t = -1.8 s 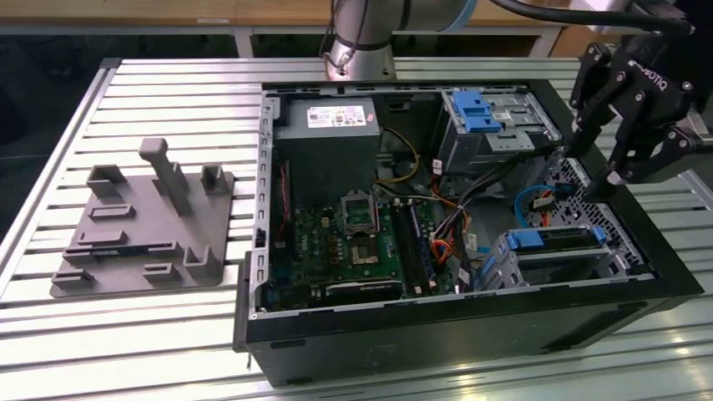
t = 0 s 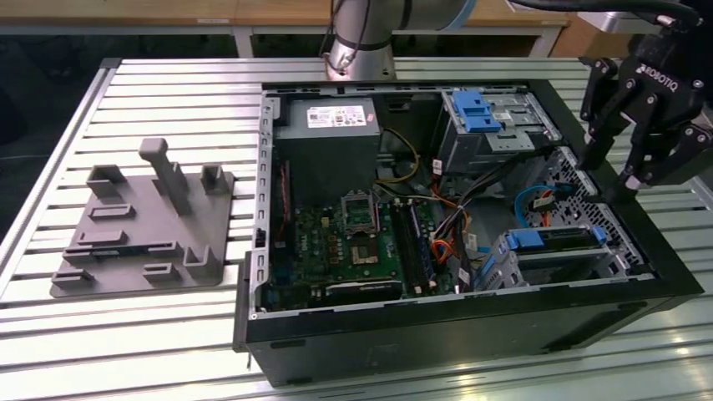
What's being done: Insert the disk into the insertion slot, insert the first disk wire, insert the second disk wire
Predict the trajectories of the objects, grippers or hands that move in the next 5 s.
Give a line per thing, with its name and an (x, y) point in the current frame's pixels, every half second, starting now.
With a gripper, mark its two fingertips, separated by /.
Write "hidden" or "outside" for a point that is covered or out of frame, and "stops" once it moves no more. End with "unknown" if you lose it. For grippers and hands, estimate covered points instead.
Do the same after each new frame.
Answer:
gripper: (587, 170)/(614, 201) (578, 164)/(603, 193) (575, 163)/(600, 190) (578, 169)/(606, 194) (577, 173)/(604, 198) (575, 177)/(601, 202) (571, 178)/(596, 201) (571, 180)/(588, 196) (567, 173)/(584, 188) (566, 172)/(582, 186) (563, 177)/(579, 191)

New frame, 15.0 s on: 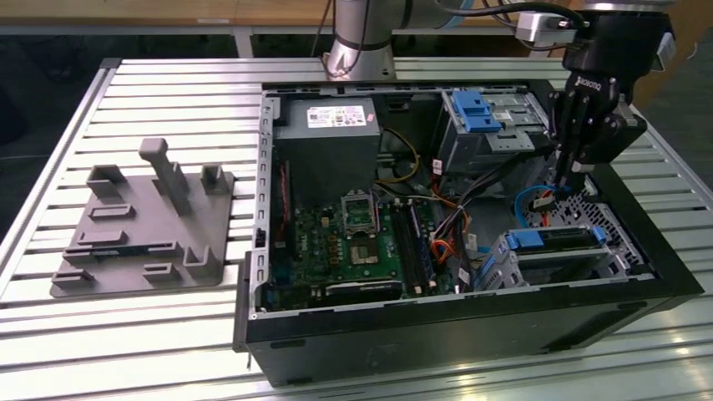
gripper: (562, 185)/(570, 191) (564, 187)/(567, 190) (564, 187)/(567, 189) (568, 187)/(571, 189) (567, 188)/(570, 190) (567, 188)/(570, 191) (569, 191)/(572, 194) stops

